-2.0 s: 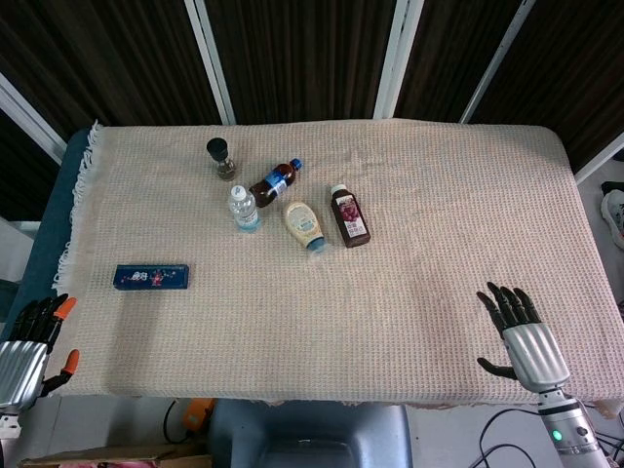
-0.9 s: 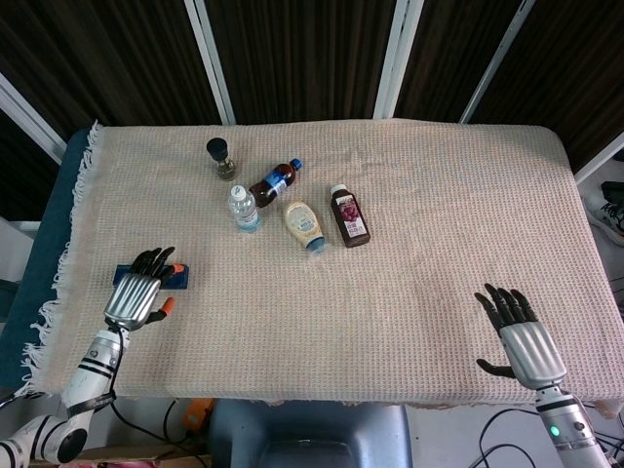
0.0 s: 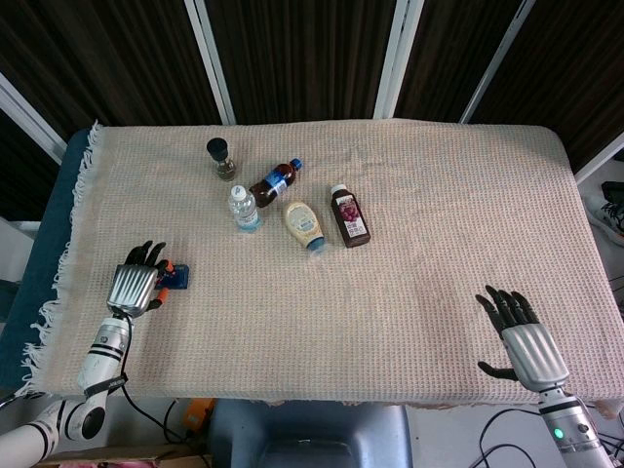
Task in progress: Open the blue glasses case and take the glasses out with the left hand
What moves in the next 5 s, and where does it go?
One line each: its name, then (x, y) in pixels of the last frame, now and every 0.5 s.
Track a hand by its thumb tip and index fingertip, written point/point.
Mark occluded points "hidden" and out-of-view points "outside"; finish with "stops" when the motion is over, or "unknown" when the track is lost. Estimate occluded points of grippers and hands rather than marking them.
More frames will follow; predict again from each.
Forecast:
blue glasses case: (151, 277) (150, 277) (154, 275) (159, 266) (160, 264) (159, 264) (158, 276) (163, 298) (176, 317) (193, 319) (204, 314)
thin-framed glasses: hidden hidden (156, 277) (156, 277) (156, 277) (156, 278) (161, 286) (173, 300) (186, 311) (198, 306) (205, 297)
left robot hand: (166, 289)/(172, 267) (165, 287)/(172, 270) (169, 268)/(174, 256) (171, 256)/(178, 229) (143, 270)/(153, 253) (124, 282)/(135, 269) (129, 302)/(140, 292) (152, 331)/(168, 315) (176, 344)/(196, 325) (193, 329)/(214, 308) (202, 314)/(221, 289)
right robot hand: (479, 364)/(477, 295) (479, 364)/(477, 295) (480, 363)/(478, 295) (480, 362)/(478, 294) (475, 366)/(471, 298) (471, 369)/(466, 301) (469, 373)/(463, 305) (470, 375)/(463, 306) (472, 375)/(466, 306) (474, 373)/(469, 303) (476, 371)/(471, 302)

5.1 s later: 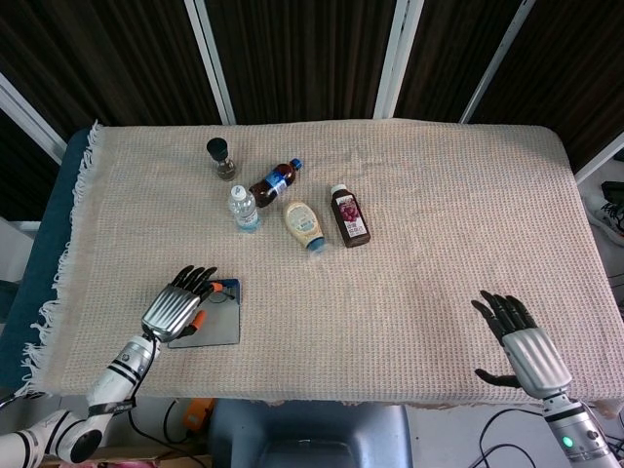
blue glasses case: (205, 313) (205, 313) (205, 313) (205, 313) (203, 316) (201, 316) (201, 315) (200, 304) (198, 293) (194, 284) (187, 269)
thin-framed glasses: (206, 295) (206, 295) (206, 295) (206, 295) (205, 298) (204, 299) (204, 297) (202, 288) (199, 294) (197, 318) (197, 319)
left robot hand: (203, 312)/(221, 287) (195, 292)/(205, 270) (200, 294)/(209, 275) (203, 291)/(211, 276) (203, 292)/(210, 279) (203, 292)/(210, 279) (203, 291)/(210, 278) (200, 282)/(207, 268) (196, 271)/(203, 259) (190, 262)/(196, 250) (181, 251)/(184, 226)

